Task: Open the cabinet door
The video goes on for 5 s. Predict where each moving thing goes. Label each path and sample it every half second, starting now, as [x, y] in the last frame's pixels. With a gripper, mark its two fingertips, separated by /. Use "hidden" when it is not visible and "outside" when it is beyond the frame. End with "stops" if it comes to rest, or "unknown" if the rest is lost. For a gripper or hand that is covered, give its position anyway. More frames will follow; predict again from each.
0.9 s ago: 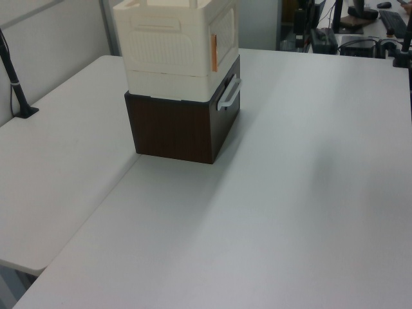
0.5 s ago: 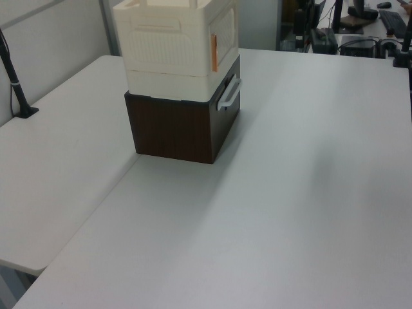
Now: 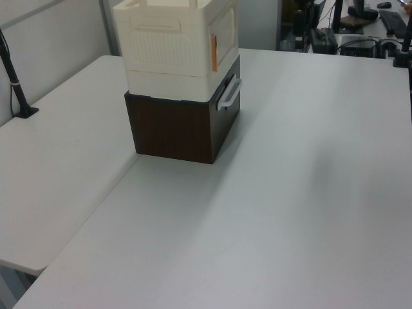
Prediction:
cream cabinet door with orange handle: [223, 38] [223, 38] [223, 38] [223, 38] [223, 38] [223, 38] [223, 38] [223, 38] [230, 38] [248, 37] [265, 33]
gripper: [306, 36]/[299, 49] [293, 36]/[288, 48] [260, 33]/[253, 44] [234, 30]/[227, 41] [222, 38]/[216, 48] [219, 46]/[216, 51] [218, 46]/[216, 51] [217, 48]/[216, 50] [229, 48]/[228, 50] [273, 38]/[271, 47] [314, 9]/[313, 21]

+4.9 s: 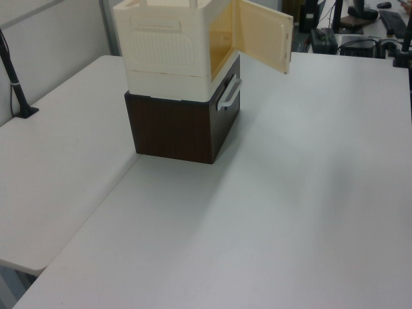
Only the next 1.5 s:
cream cabinet door with orange handle: [263, 34] [272, 30] [275, 28] [279, 21]
gripper: [310, 14]/[309, 26] outside/[305, 8] [298, 6]/[294, 17] [306, 7]/[301, 18]

